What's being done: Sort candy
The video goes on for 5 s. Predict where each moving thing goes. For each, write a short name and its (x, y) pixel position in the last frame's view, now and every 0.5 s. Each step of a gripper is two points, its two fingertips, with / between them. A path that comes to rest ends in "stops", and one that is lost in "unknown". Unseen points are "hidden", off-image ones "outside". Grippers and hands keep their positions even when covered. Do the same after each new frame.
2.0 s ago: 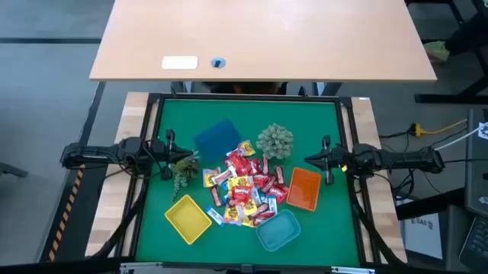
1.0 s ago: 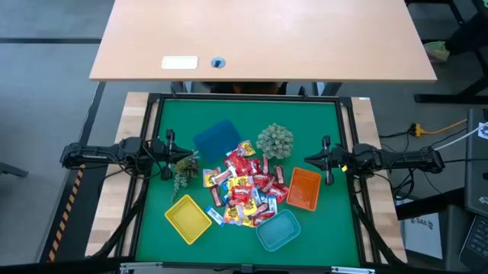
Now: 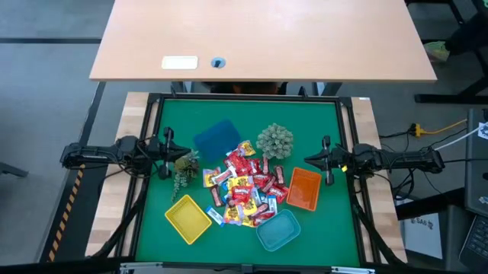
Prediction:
robot's left gripper: (190, 151)/(190, 151) (186, 141)/(185, 146) (202, 147)/(199, 158) (228, 179)/(225, 190) (223, 192)/(217, 201) (221, 194)/(214, 200) (219, 196)/(215, 200) (225, 193)/(221, 198) (238, 180)/(236, 185) (237, 146)/(238, 152) (228, 133)/(230, 138)

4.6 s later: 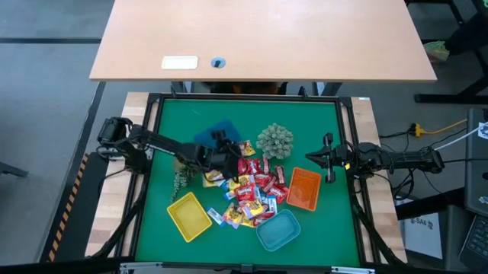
robot's left gripper: (236, 142)/(238, 147) (228, 132)/(230, 137) (227, 130)/(230, 135) (227, 131)/(231, 138) (231, 133)/(236, 141) stops
robot's right gripper: (305, 157)/(305, 156) (305, 158)/(305, 156) (305, 158)/(305, 157) (305, 158)/(305, 157) (307, 157)/(307, 153) (311, 157)/(310, 145) (304, 160)/(303, 148) (285, 176)/(283, 163) (273, 182)/(271, 170) (266, 186)/(263, 174) (264, 187)/(262, 175)

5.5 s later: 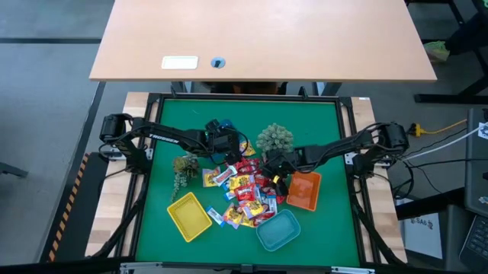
red candy packet: (262, 180) (262, 179) (262, 177) (262, 176) (262, 174) (291, 179) (305, 186) (307, 190) (303, 198) stops
robot's left gripper: (231, 133)/(236, 140) (232, 133)/(237, 140) (232, 133)/(237, 140) (232, 133)/(237, 140) (232, 133)/(237, 140) (232, 133)/(237, 140) (232, 133)/(237, 140) (232, 133)/(237, 140) (242, 146)/(246, 155) (230, 167)/(233, 175) (224, 170)/(228, 178)
robot's right gripper: (264, 187)/(262, 175) (263, 185)/(262, 177) (263, 182)/(262, 179) (262, 181)/(262, 180) (268, 179)/(268, 179) (290, 189)/(290, 189) (310, 190)/(310, 190) (311, 190)/(310, 190) (310, 191)/(309, 184) stops

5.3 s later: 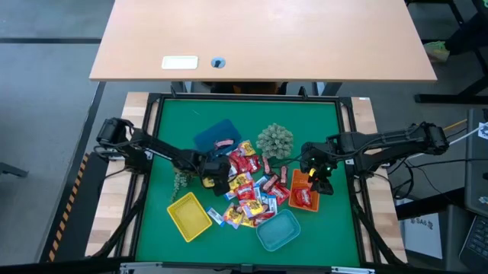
silver candy bar: (224, 176) (225, 173) (226, 172) (233, 170) (238, 158) hidden hidden (214, 140) stops
robot's left gripper: (224, 171)/(227, 179) (222, 172)/(225, 178) (224, 173)/(226, 178) (232, 172)/(234, 177) (237, 161)/(239, 166) (227, 139)/(230, 144) (221, 134)/(224, 138) (221, 133)/(225, 139) (230, 137)/(233, 144) (246, 165)/(247, 173) (241, 190)/(240, 198)
robot's right gripper: (310, 191)/(308, 183) (310, 191)/(308, 183) (310, 191)/(308, 183) (310, 191)/(308, 183) (310, 191)/(308, 183) (310, 191)/(308, 183) (297, 190)/(294, 182) (288, 189)/(284, 180) (281, 183)/(278, 174) stops

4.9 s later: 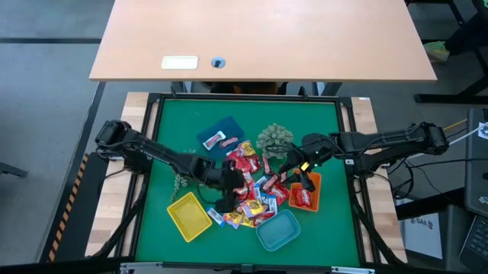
red candy packet: (245, 193) (245, 193) (245, 192) (246, 190) (246, 186) (247, 186) (248, 186) (248, 186) (249, 184) (255, 179) (263, 178)
robot's left gripper: (242, 188)/(242, 196) (237, 188)/(236, 196) (241, 192)/(239, 200) (243, 191)/(240, 198) (243, 189)/(242, 192) (245, 186)/(243, 193) (245, 185)/(244, 193) (245, 188)/(245, 191) (246, 189)/(246, 189) (252, 182)/(252, 182) (261, 184)/(261, 184)
robot's right gripper: (281, 183)/(278, 174) (281, 183)/(278, 174) (281, 183)/(278, 174) (281, 183)/(278, 174) (281, 183)/(278, 174) (281, 183)/(278, 174) (282, 183)/(279, 174) (282, 183)/(279, 174) (282, 183)/(278, 174) (280, 183)/(276, 174) (273, 183)/(268, 173)

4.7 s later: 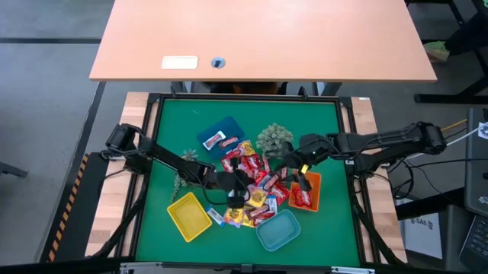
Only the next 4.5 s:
red candy packet: (258, 177) (266, 179) (267, 179) (268, 180) (275, 180) (292, 182) (302, 185) stops
robot's left gripper: (256, 181)/(256, 181) (261, 185)/(261, 185) (263, 185)/(263, 185) (263, 185)/(263, 185) (263, 182)/(263, 186) (263, 181)/(263, 187) (263, 180)/(263, 187) (262, 177)/(263, 183) (249, 167)/(253, 178) (239, 166)/(243, 177)
robot's right gripper: (277, 182)/(273, 172) (272, 182)/(267, 173) (271, 181)/(267, 173) (269, 177)/(269, 177) (273, 179)/(273, 179) (304, 184)/(304, 184) (308, 185)/(307, 183) (308, 184)/(306, 177) stops

